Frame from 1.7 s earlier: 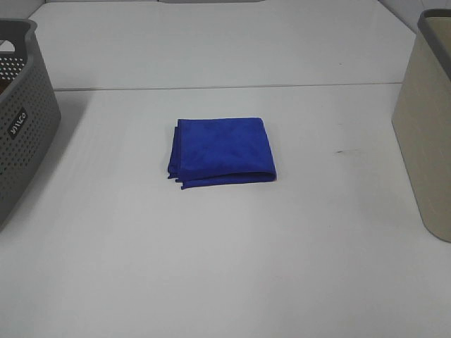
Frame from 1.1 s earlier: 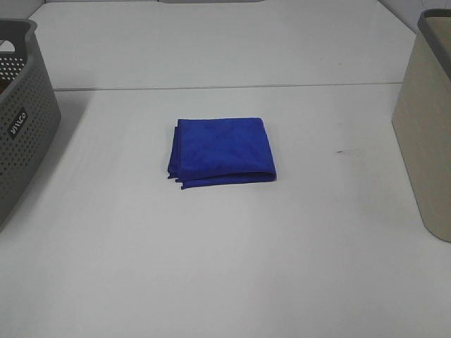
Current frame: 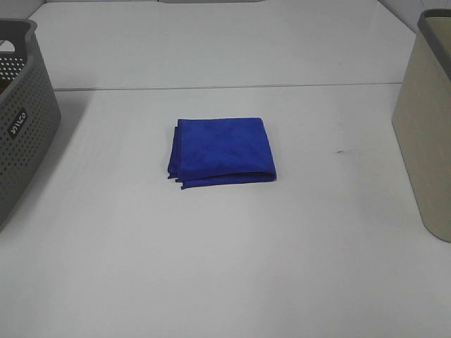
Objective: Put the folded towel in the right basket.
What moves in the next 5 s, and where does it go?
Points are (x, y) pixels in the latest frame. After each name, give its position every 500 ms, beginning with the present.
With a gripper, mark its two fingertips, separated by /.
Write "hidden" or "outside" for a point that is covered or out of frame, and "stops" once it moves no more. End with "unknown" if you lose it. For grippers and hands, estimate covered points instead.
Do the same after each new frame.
folded blue towel: (222, 152) (222, 152) (222, 152) (222, 152) (222, 152) (222, 152) (222, 152) (221, 152) (220, 152) (218, 152) (201, 140)
black robot gripper: outside outside outside outside outside outside outside (263, 97)/(313, 115) (243, 112)/(290, 128) (224, 127)/(268, 142) (205, 118)/(234, 126)

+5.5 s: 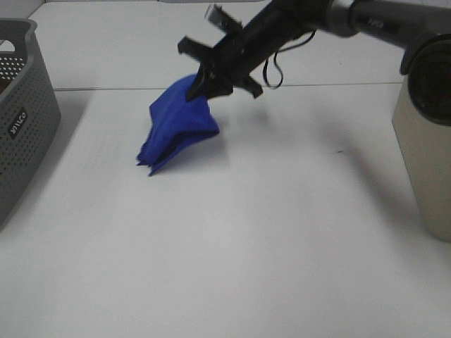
folded blue towel: (178, 123) (302, 70) (433, 34) hidden hidden hidden hidden hidden hidden hidden hidden

